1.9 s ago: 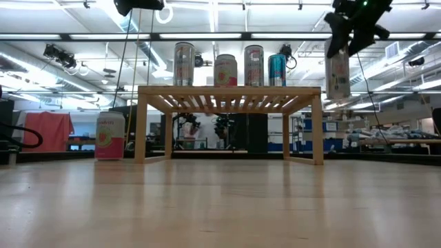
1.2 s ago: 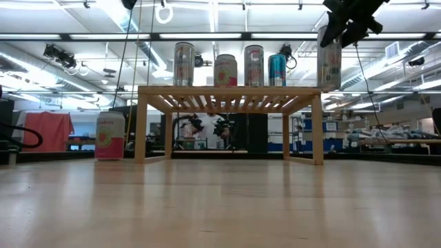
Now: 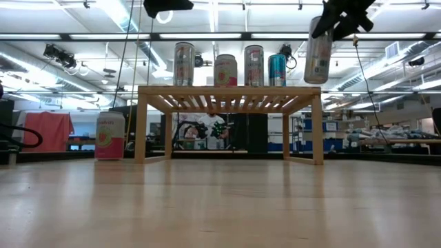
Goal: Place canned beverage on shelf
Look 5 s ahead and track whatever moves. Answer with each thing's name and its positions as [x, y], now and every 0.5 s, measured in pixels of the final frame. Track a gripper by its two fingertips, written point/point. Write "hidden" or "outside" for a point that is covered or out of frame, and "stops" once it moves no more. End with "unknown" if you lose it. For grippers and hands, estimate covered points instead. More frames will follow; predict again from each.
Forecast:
tall silver Celsius can: [319, 50] [307, 48] [298, 39] [285, 35] [271, 33] [258, 33] [247, 34] [235, 35] [232, 34] [233, 34] [228, 29]
robot's left gripper: [193, 5]/outside [190, 12]/outside [192, 12]/outside [195, 8]/outside [210, 23]/[215, 8] [222, 35]/[226, 23] [228, 35]/[233, 21] [229, 35]/[234, 21] [229, 35]/[233, 19] [230, 35]/[233, 19] [231, 33]/[234, 13]
robot's right gripper: [314, 38]/[324, 44] [303, 34]/[313, 41] [295, 24]/[304, 34] [287, 22]/[295, 32] [268, 14]/[277, 27] [258, 13]/[266, 27] [244, 18]/[253, 32] [235, 13]/[243, 29] [229, 14]/[237, 29] [229, 13]/[237, 28] [226, 6]/[234, 23]

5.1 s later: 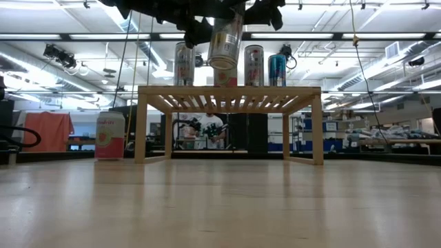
tall silver Celsius can: [227, 28] [223, 28] [221, 25] [219, 28] [201, 15] [176, 7] [157, 18] [157, 17] [169, 28] [172, 41] [173, 48]
robot's left gripper: [231, 33]/[234, 13] [231, 32]/[234, 12] [231, 33]/[234, 15] [229, 34]/[232, 20] [211, 23]/[212, 10] [186, 4]/outside [164, 33]/[162, 22] [173, 19]/[162, 5] [184, 36]/[175, 23] [188, 50]/[180, 40] [186, 52]/[177, 42]
robot's right gripper: [226, 6]/[234, 23] [223, 6]/[231, 23] [221, 2]/[229, 20] outside/[226, 11] outside outside outside outside stops

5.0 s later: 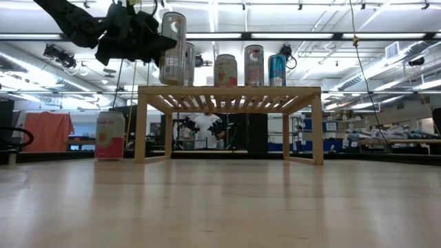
robot's left gripper: [186, 52]/[177, 42] [186, 52]/[177, 43] [188, 57]/[180, 50] [187, 58]/[180, 48] [189, 52]/[181, 42] [186, 52]/[180, 41] [186, 48]/[178, 35] [185, 35]/[177, 23] [186, 9]/outside outside [181, 5]/outside

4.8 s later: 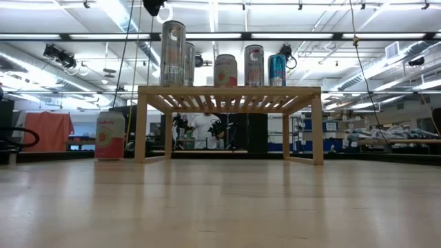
robot's left gripper: outside [176, 30]/[167, 10] [170, 47]/[166, 31] [168, 52]/[166, 38] [174, 59]/[172, 46] [172, 61]/[171, 49] [168, 46]/[164, 31] [154, 14]/outside stops

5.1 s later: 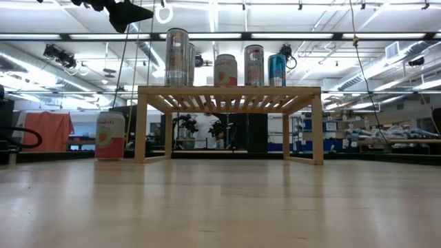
robot's left gripper: [153, 14]/outside [153, 12]/outside outside [152, 3]/outside [156, 2]/outside outside [160, 3]/outside [142, 36]/[134, 20] [129, 60]/[129, 52] [122, 87]/[129, 85] [115, 104]/[126, 102]

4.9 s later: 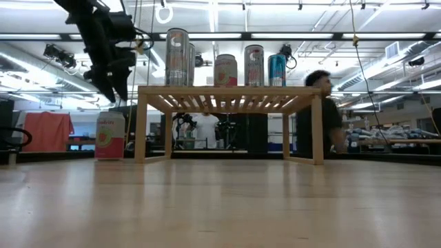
robot's left gripper: [116, 101]/[126, 100] [113, 112]/[124, 111] [108, 116]/[119, 114] [111, 120]/[122, 118] [110, 120]/[121, 118] [109, 120]/[120, 118] [110, 120]/[120, 118] [112, 120]/[124, 118] [109, 120]/[122, 118] [105, 120]/[118, 118] [102, 121]/[115, 118]

